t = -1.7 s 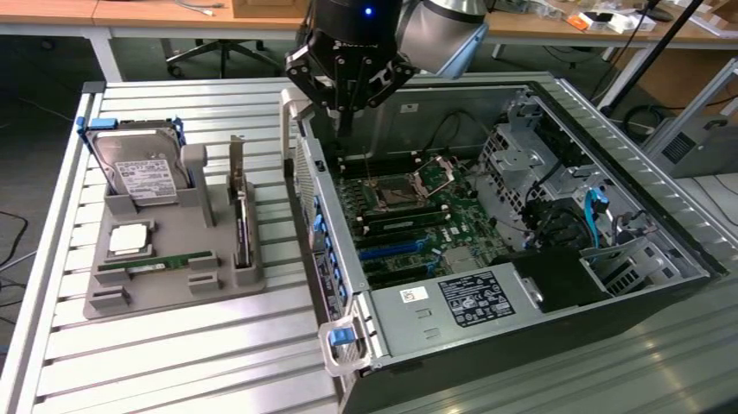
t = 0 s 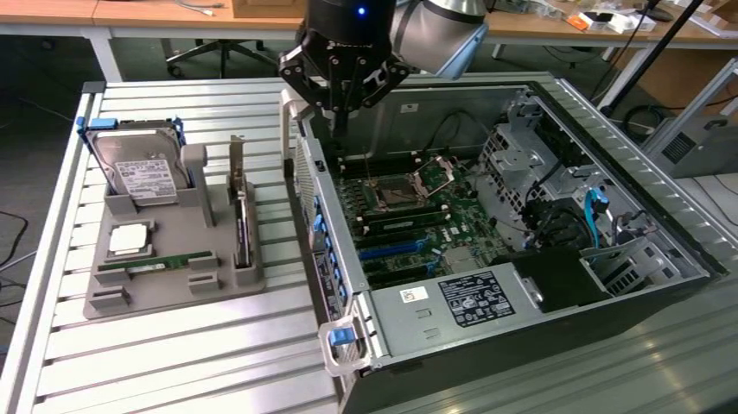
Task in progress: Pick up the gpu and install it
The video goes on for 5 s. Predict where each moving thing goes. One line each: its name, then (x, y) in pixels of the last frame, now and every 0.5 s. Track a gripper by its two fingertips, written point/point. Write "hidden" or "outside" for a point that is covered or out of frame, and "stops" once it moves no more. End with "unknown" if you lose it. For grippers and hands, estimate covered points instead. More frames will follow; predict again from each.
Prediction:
gripper: (338, 129)/(338, 129) (337, 129)/(336, 129) (335, 129)/(335, 129) (334, 130)/(334, 130) (333, 130)/(332, 130) (330, 130)/(330, 130) (329, 130)/(328, 130) (327, 130)/(327, 130) stops

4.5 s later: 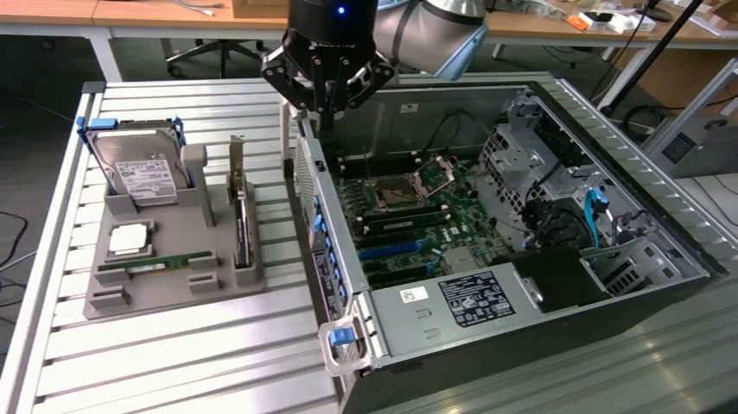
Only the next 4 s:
gripper: (324, 130)/(324, 131) (322, 131)/(322, 131) (319, 131)/(319, 131) (317, 131)/(316, 131) (315, 131)/(314, 131) (313, 132)/(312, 132) stops

